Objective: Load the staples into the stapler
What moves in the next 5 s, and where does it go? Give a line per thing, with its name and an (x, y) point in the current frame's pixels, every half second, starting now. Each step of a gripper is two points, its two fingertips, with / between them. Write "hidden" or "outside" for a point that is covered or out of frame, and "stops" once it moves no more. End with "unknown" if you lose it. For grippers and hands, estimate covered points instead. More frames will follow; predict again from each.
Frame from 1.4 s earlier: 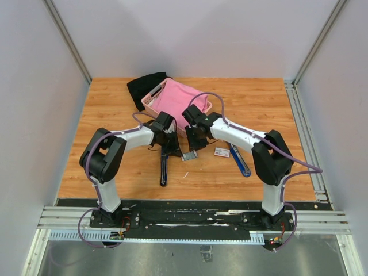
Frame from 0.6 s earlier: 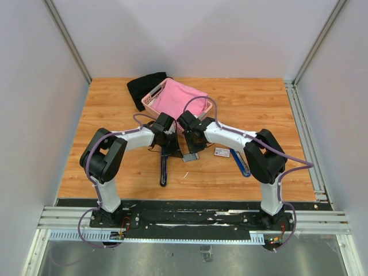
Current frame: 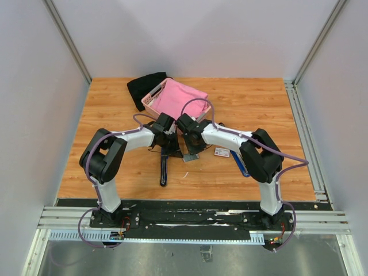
robot's left gripper: (182, 157)/(182, 157) (182, 157)/(182, 157) (182, 157)/(182, 157) (182, 157)/(182, 157) (182, 157)/(182, 157) (182, 157)/(182, 157) (181, 157)/(182, 157) (181, 157)/(182, 157) (180, 156)/(181, 156) (178, 153)/(182, 152) (171, 143)/(180, 141)

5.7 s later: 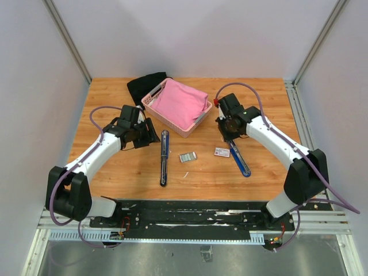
robot's right gripper: (226, 140)/(228, 139) (235, 153)/(237, 152) (238, 152)/(240, 151) (239, 154)/(241, 153) (238, 154)/(240, 153) (238, 154)/(240, 153) (238, 154)/(240, 153) (237, 155)/(240, 153) (236, 155)/(240, 154) (236, 156)/(240, 154) (237, 157)/(249, 155)

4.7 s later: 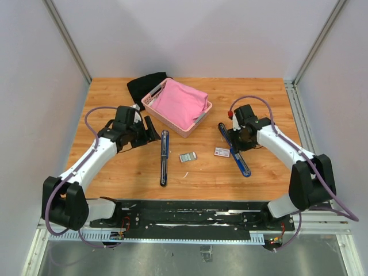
robot's left gripper: (147, 143)/(160, 137) (141, 139)/(156, 133) (140, 140)/(156, 135) (136, 134)/(153, 128) (136, 132)/(152, 125) (136, 132)/(152, 126) (136, 136)/(152, 130) stops
robot's right gripper: (235, 153)/(244, 150) (239, 164)/(250, 163) (236, 168)/(246, 166) (241, 145)/(252, 144) (239, 141)/(246, 138) (232, 152)/(239, 148) (230, 155)/(236, 151) (232, 156)/(236, 152) (234, 156)/(236, 153) (234, 155)/(236, 153) (232, 151)/(234, 150)

